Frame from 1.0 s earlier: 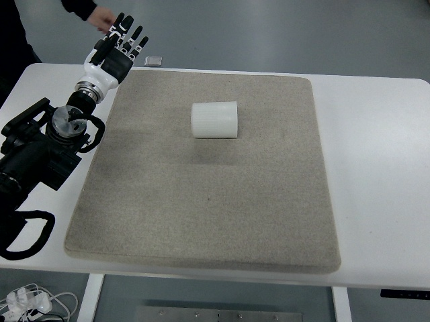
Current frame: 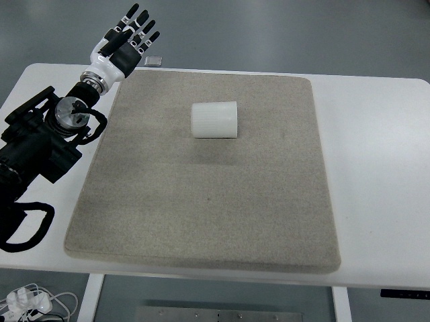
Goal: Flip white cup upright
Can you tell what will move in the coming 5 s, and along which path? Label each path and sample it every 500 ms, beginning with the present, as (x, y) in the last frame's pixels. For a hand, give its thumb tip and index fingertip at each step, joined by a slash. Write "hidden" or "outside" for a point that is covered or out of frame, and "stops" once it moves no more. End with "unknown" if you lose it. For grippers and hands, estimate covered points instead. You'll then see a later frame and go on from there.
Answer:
white cup: (215, 120) (215, 120) (215, 120) (215, 120) (214, 121) (213, 123) (208, 123) (208, 111) (213, 79) (197, 71) (189, 80)
black and white robot hand: (130, 32)/(137, 5) (156, 62)/(171, 31) (183, 93)/(204, 57) (209, 124)/(237, 83) (211, 131)/(240, 93) (213, 139)/(242, 104) (212, 143)/(240, 114) (214, 128)/(236, 97) (222, 90)/(234, 53) (202, 78)/(207, 36) (192, 86)/(195, 43)

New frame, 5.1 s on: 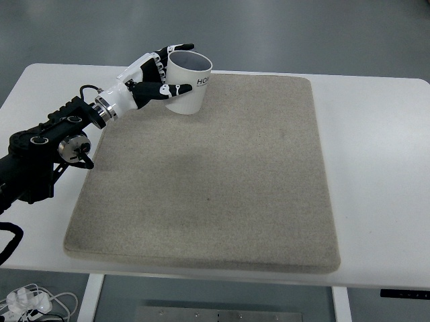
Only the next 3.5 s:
white cup: (188, 82) (182, 99) (184, 110) (184, 113) (183, 119) stops
black and white robot hand: (191, 88)/(193, 46) (186, 104)/(186, 66) (189, 115)/(188, 78) (190, 112)/(187, 72) (180, 97)/(177, 57) (151, 71)/(151, 40) (123, 44)/(126, 24) (106, 28)/(111, 13)

